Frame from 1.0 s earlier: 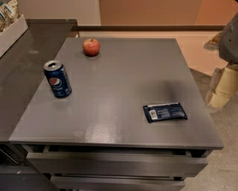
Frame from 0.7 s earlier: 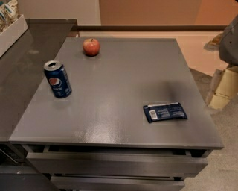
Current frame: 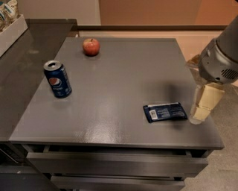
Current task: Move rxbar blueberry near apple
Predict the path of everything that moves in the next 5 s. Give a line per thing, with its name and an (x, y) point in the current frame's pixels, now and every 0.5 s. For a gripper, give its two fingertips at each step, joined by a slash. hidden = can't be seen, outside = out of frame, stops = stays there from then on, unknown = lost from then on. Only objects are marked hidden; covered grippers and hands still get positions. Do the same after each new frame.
dark blue snack bar: (165, 113) (165, 113) (165, 113) (165, 113) (165, 113) (165, 113) (165, 113) (164, 113) (161, 111) (154, 103) (147, 94)
robot gripper: (187, 64)/(194, 122) (176, 72)/(185, 126) (169, 76)/(180, 129) (164, 81)/(176, 131) (162, 87)/(173, 132) (161, 101)/(166, 120) (162, 104)/(165, 118) (160, 103)/(164, 117) (157, 101)/(160, 114) (150, 95)/(152, 103) (143, 89)/(144, 92)

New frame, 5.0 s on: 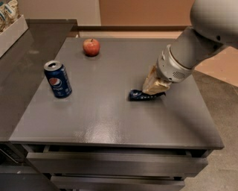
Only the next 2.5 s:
dark blue snack bar: (147, 94) (138, 84) (130, 75) (126, 78) stops
robot gripper: (143, 89)/(144, 92) (134, 78)/(135, 81) (125, 68)/(126, 70) (120, 67)/(121, 69) stops

